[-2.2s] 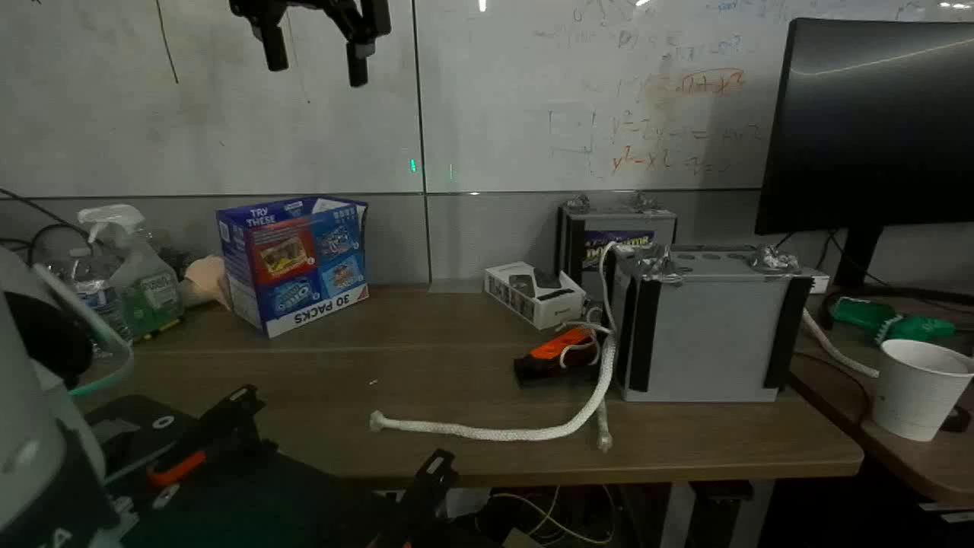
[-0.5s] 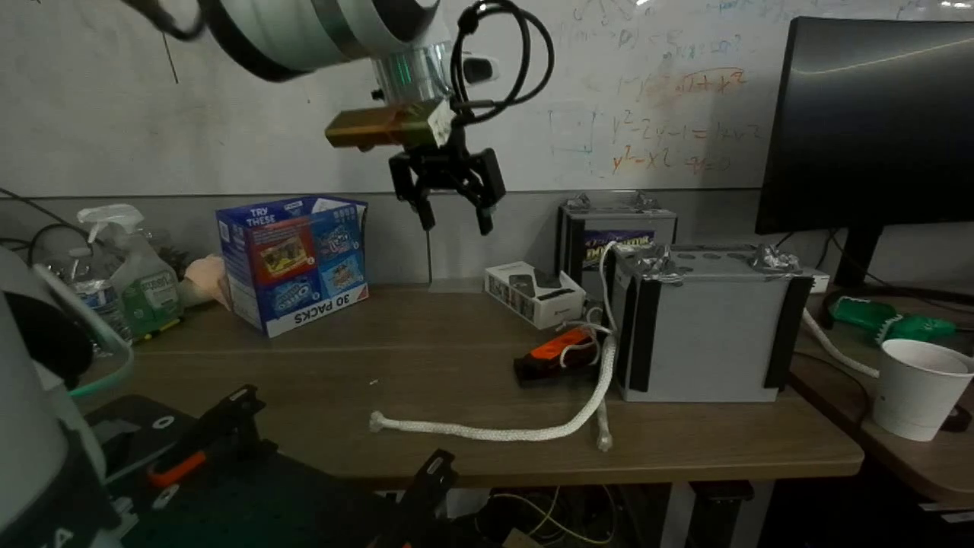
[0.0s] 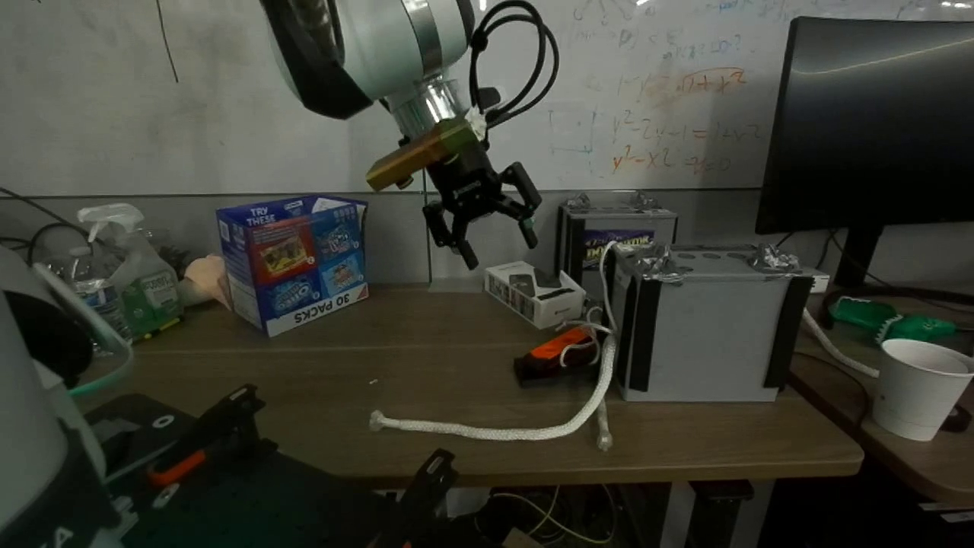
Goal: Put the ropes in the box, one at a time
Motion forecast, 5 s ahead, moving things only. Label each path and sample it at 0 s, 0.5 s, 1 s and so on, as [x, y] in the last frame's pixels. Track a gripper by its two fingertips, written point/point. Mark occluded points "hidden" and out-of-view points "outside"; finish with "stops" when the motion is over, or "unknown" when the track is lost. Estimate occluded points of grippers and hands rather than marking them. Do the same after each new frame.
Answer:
thin white rope: [592, 315] [592, 315] [592, 315] [592, 315] [592, 315] [592, 315] [592, 315] [592, 315] [594, 316] [585, 329] [551, 306]
gripper: [531, 247]/[476, 268] [520, 303]/[471, 334] [548, 296]/[508, 336] [574, 295]/[539, 337] [583, 295]/[553, 339] [591, 302]/[564, 347] [602, 310]/[575, 353] [603, 323]/[585, 352] [602, 340]/[599, 345] [586, 348]/[585, 349] [514, 292]/[512, 293]

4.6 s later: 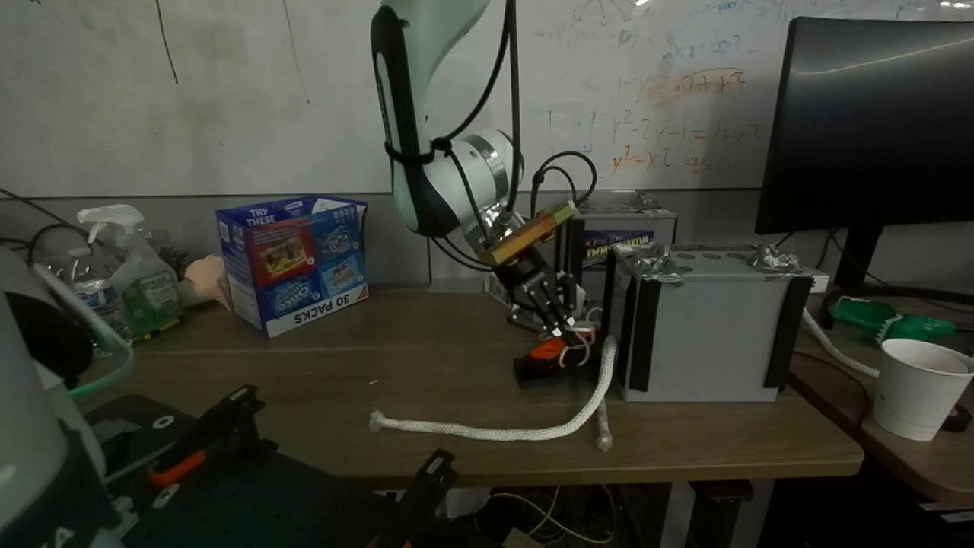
thin white rope: [581, 333] [543, 299] [457, 260] [309, 211] [228, 178] [250, 163] [286, 171] [315, 199] [323, 228] [318, 250] [328, 264]
gripper: [576, 343]/[574, 345] [499, 274]/[496, 274] [406, 165]/[404, 165] [273, 38]/[272, 37] outside outside outside [282, 56]/[282, 55] [275, 136]/[275, 135] [242, 179]/[242, 178] [272, 229]/[271, 228]

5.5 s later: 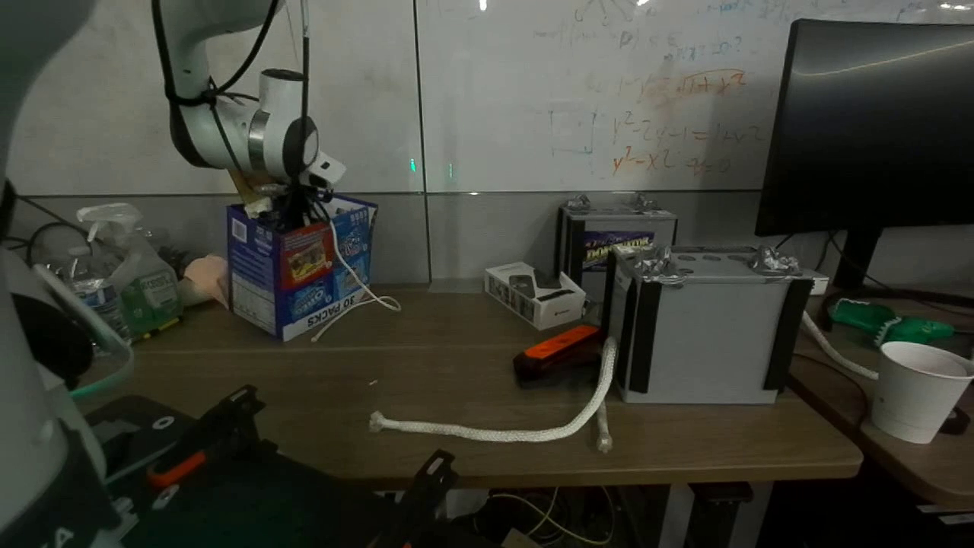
thin white rope: [342, 277] [362, 284] [380, 290] [397, 295] [406, 298] stops
blue snack box: [300, 265] [323, 268] [344, 271] [359, 275] [367, 280] stops
gripper: [302, 246]/[302, 245] [334, 272]/[333, 272] [359, 290]/[359, 290] [392, 285]/[391, 285] [389, 234]/[388, 234] [361, 190]/[355, 183] [381, 170]/[369, 157] [444, 142]/[430, 131] [505, 192]/[470, 187] [594, 222]/[533, 219] [610, 278]/[540, 274]

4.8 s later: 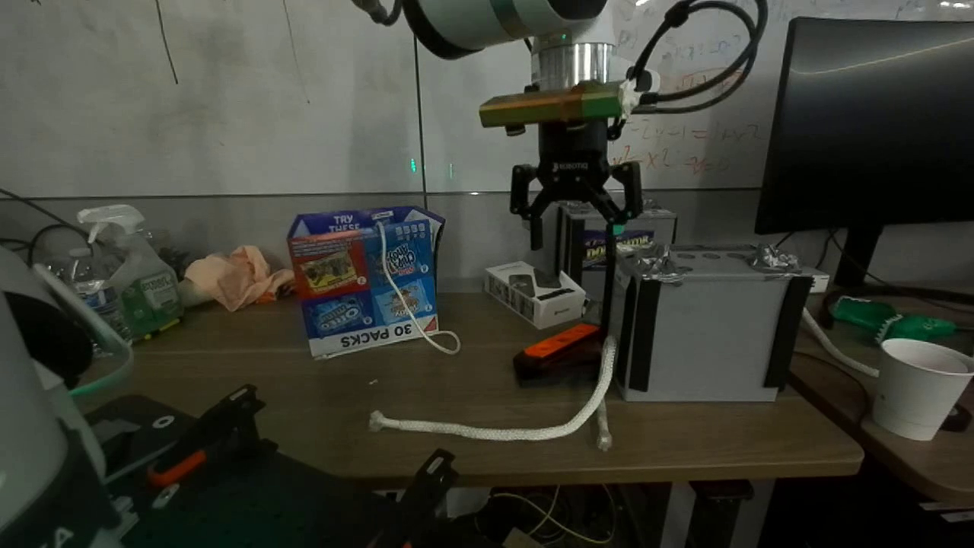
thick white rope: [543, 409] [543, 409] [543, 409] [543, 409] [543, 409] [543, 409] [539, 398] [534, 385] [526, 355] [502, 260] [469, 161]
gripper: [610, 254]/[541, 249] [615, 306]/[546, 301] [621, 344]/[555, 333] [632, 368]/[567, 354] [642, 381]/[578, 365] [639, 388]/[583, 373] [620, 391]/[600, 385] [604, 380]/[597, 378] [580, 302]/[573, 299] [534, 188]/[527, 186] [477, 69]/[472, 68]

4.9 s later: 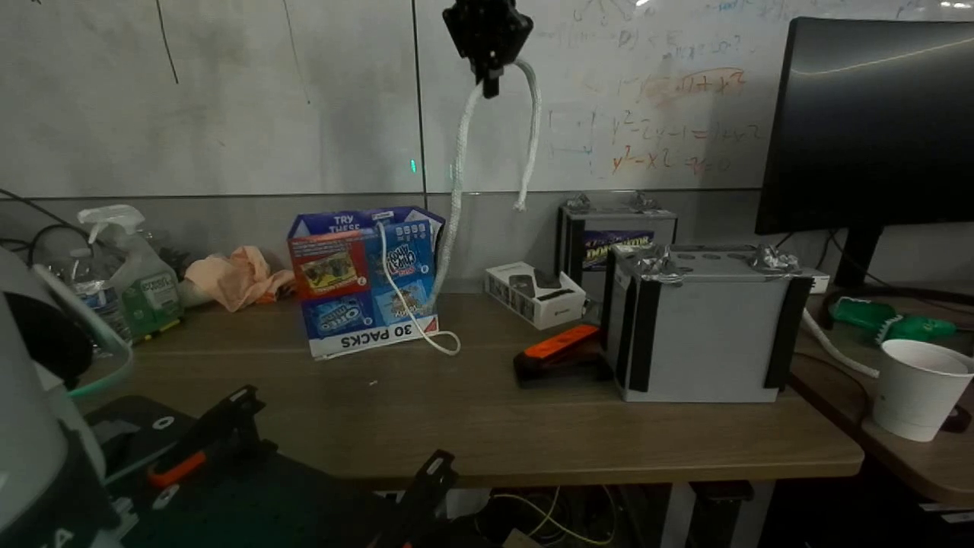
thick white rope: [479, 169] [440, 137] [402, 106] [364, 78] [351, 106] [342, 143] [343, 179] [353, 195] [362, 212] [359, 216] hidden
gripper: [492, 96]/[486, 95] [442, 22]/[437, 21] [393, 7]/[389, 6] outside [343, 30]/[340, 30] [324, 93]/[320, 93] [345, 135]/[341, 135] [361, 162]/[358, 160] [359, 167]/[355, 165] [355, 169]/[348, 166] [368, 170]/[342, 160]

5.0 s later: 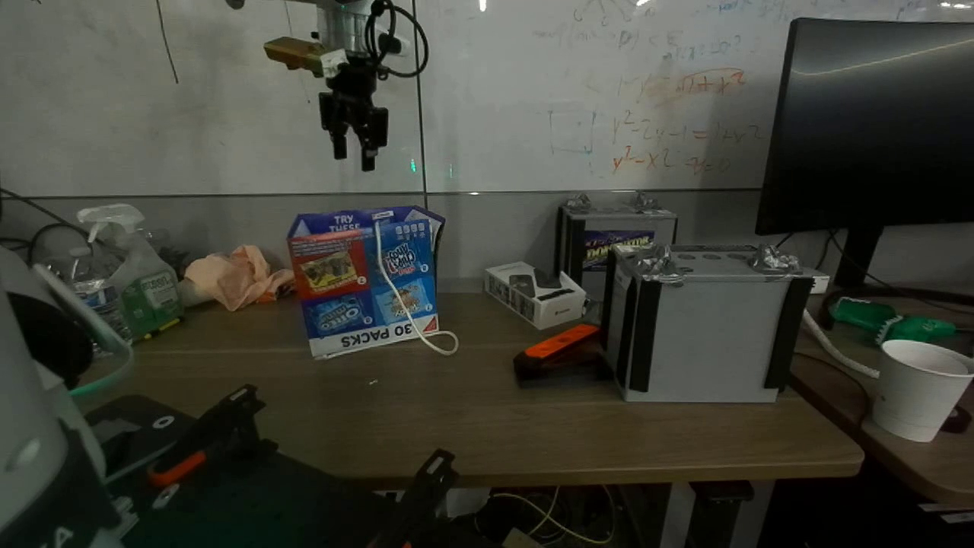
gripper: [368, 170]/[342, 160] [375, 142]/[339, 133] [382, 158]/[334, 150] [420, 207]/[358, 206] [440, 219]/[384, 225] [413, 229]/[358, 231] [400, 253]/[345, 254] [415, 283]/[363, 286] [438, 308]/[390, 313] [446, 318]/[399, 322] [447, 320]/[404, 324]

